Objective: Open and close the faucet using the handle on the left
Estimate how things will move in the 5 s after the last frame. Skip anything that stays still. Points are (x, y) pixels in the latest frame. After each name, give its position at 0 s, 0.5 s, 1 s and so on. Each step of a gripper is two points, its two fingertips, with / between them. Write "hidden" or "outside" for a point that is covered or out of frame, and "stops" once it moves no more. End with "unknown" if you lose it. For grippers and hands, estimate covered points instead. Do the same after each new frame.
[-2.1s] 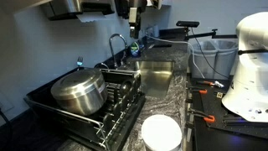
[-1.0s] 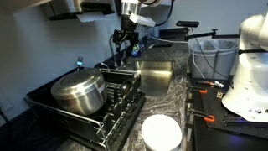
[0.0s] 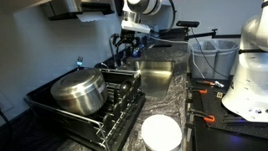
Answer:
gripper: (131, 54)/(117, 53) (125, 58)/(111, 55) (116, 59)/(103, 55) (115, 66)/(103, 62) (110, 70)/(99, 64) (108, 71)/(98, 65) (106, 73)/(97, 68) (102, 72)/(99, 70) (102, 71)/(100, 70) (104, 71)/(102, 70) (108, 70)/(106, 69)

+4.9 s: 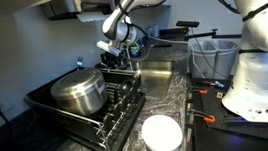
gripper: (107, 71)/(105, 69) (109, 70)/(106, 69) (109, 70)/(106, 69) (109, 70)/(106, 69) (109, 70)/(106, 69) (108, 70)/(106, 69) (108, 70)/(106, 69) (106, 70)/(104, 69) (104, 71)/(102, 69) (103, 71)/(101, 69) (102, 69)/(97, 66)

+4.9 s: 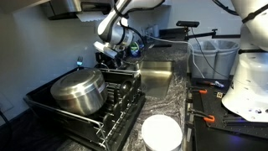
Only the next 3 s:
gripper: (103, 70)/(99, 68) (104, 67)/(94, 61) (116, 70)/(104, 66) (134, 64)/(121, 63) (145, 57)/(130, 58) (153, 53)/(140, 55) (157, 50)/(148, 52)

